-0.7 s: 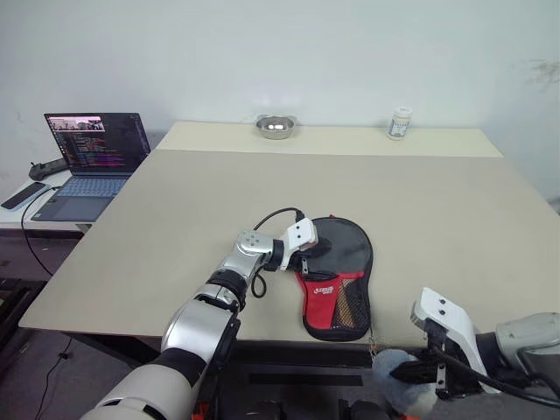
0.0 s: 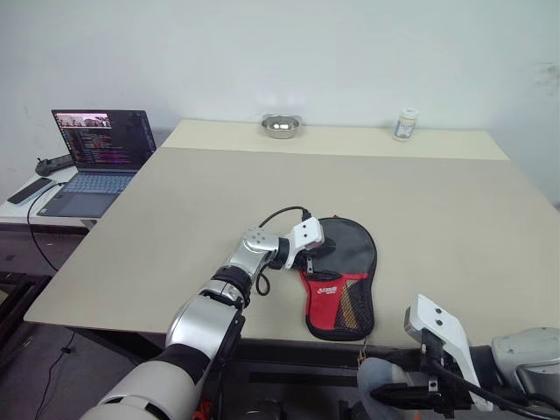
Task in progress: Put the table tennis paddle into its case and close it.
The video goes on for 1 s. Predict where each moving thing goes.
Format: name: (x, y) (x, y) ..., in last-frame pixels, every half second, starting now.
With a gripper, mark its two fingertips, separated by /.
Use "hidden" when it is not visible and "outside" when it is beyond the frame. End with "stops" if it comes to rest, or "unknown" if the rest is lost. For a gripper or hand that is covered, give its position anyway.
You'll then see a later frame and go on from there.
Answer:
fluffy gray plush zipper charm: (385, 391) (362, 398) (353, 384)
left gripper: (335, 244)/(342, 276) (333, 244)/(339, 276) (289, 220)/(300, 253)
right gripper: (377, 356)/(370, 394) (377, 258)/(364, 290) (368, 209)/(348, 230)

